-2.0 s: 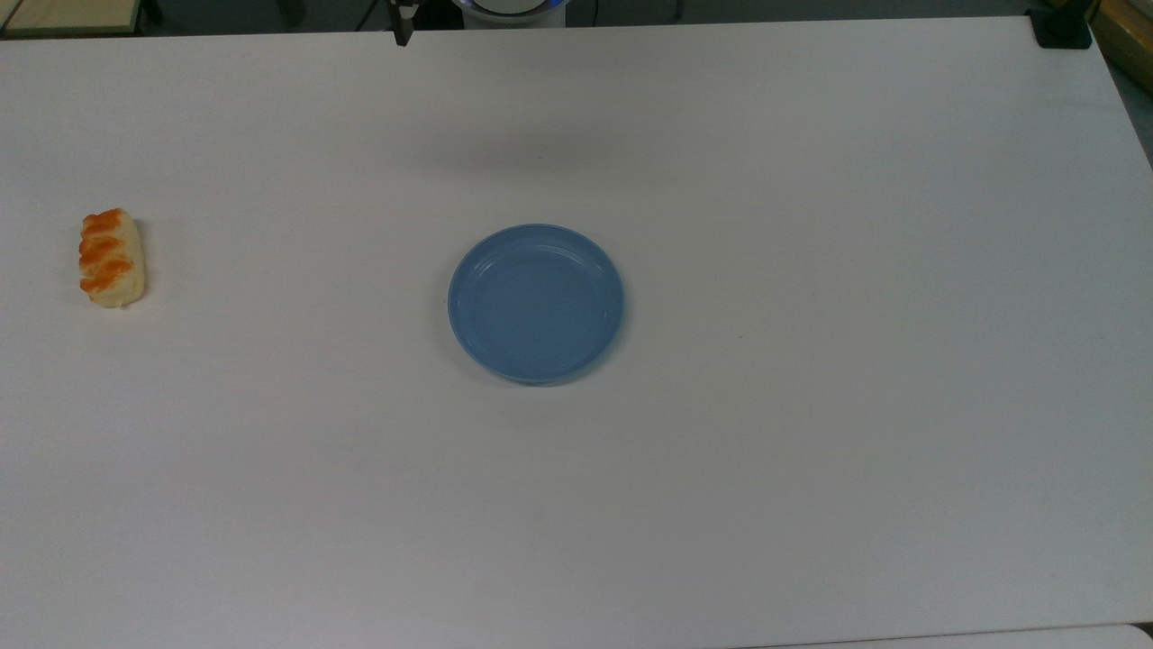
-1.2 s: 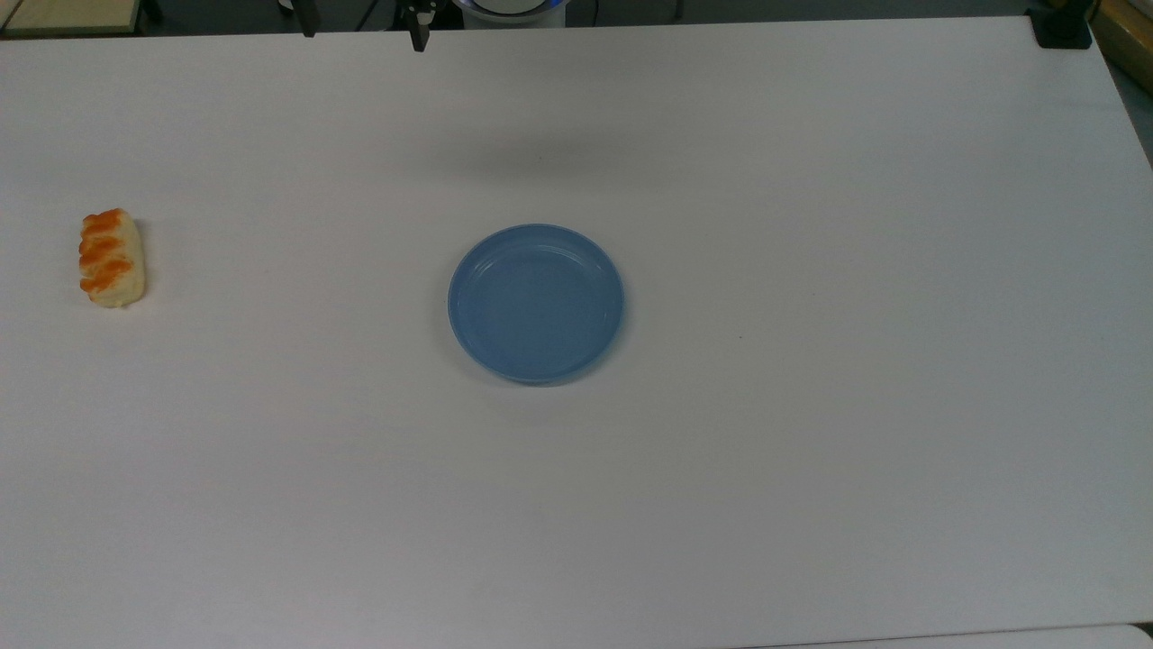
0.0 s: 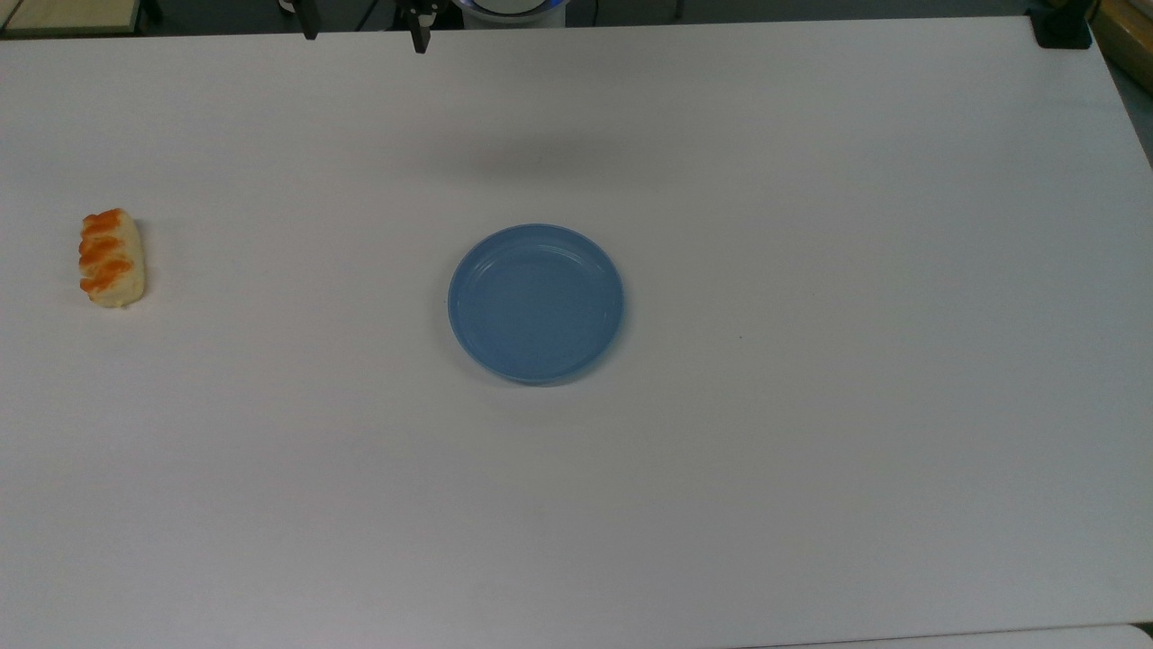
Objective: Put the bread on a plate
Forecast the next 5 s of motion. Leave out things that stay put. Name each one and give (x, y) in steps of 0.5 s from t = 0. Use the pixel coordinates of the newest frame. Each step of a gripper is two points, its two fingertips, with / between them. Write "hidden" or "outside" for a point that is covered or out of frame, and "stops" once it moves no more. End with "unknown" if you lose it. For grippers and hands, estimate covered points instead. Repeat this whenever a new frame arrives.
black two-finger gripper: (310, 38)/(420, 50) (310, 40)/(421, 50) (309, 40)/(420, 50) (293, 41)/(403, 47) (254, 44)/(363, 38) (151, 118)/(253, 100) (119, 205)/(210, 185) (91, 228)/(179, 214) (69, 242)/(157, 236) (79, 252)/(143, 255) (81, 255)/(132, 264)

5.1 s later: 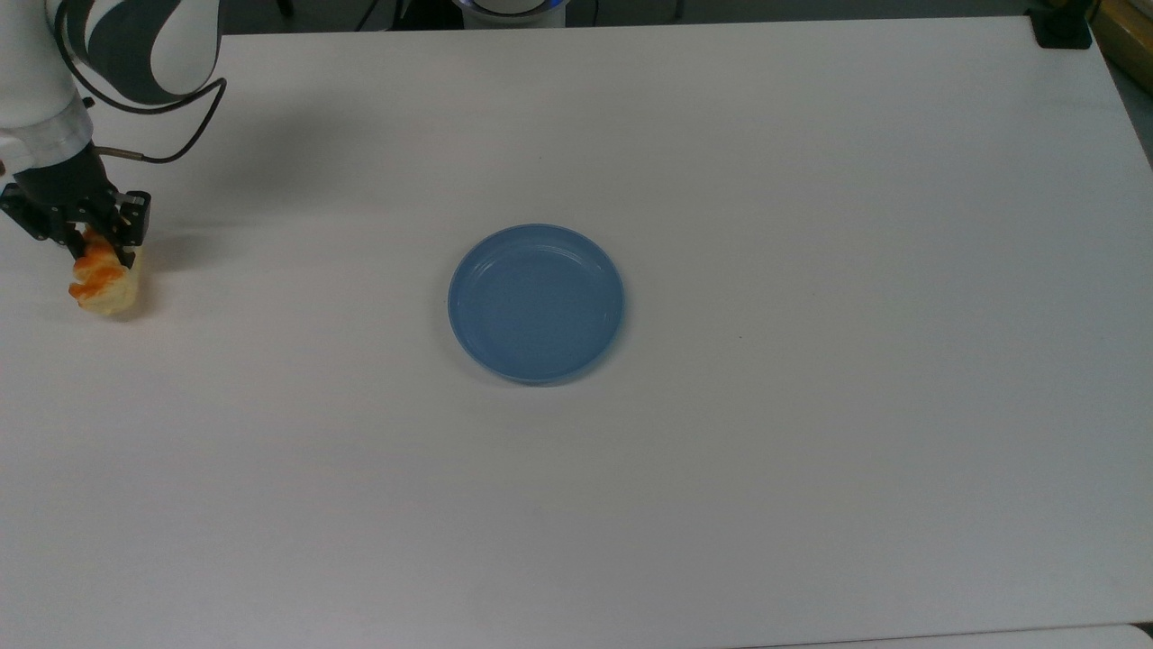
toasted bread piece: (106, 265) (220, 227) (391, 209) (485, 254) (509, 298) (536, 304) (544, 315) stops
black two-finger gripper: (79, 256)/(130, 265) (193, 213)/(245, 224) (365, 194)/(415, 204) (460, 240)/(507, 250) (486, 286)/(533, 294) (511, 295)/(558, 302) (508, 312)/(574, 319) (470, 275)/(559, 289) (368, 145)/(466, 168) (240, 1)/(349, 18) (242, 11)/(354, 26)

